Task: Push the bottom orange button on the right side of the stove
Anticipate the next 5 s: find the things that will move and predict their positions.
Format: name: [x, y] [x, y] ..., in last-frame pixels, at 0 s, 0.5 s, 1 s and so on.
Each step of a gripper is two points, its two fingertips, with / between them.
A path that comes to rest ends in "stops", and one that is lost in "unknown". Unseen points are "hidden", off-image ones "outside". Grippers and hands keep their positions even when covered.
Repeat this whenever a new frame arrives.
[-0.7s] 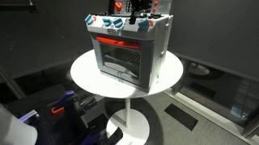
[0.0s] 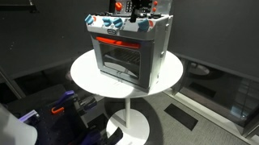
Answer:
black robot gripper: [111, 14]/[133, 22] outside outside outside [142, 3]/[160, 8] [145, 3]/[162, 8] [148, 4]/[164, 9] [150, 6]/[165, 10] [151, 8]/[166, 12] [152, 10]/[166, 14] [153, 10]/[167, 14]

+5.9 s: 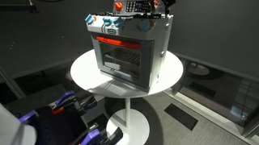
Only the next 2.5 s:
black robot gripper: [153, 10]/[167, 15] [149, 10]/[163, 13] [144, 5]/[158, 9] outside outside outside

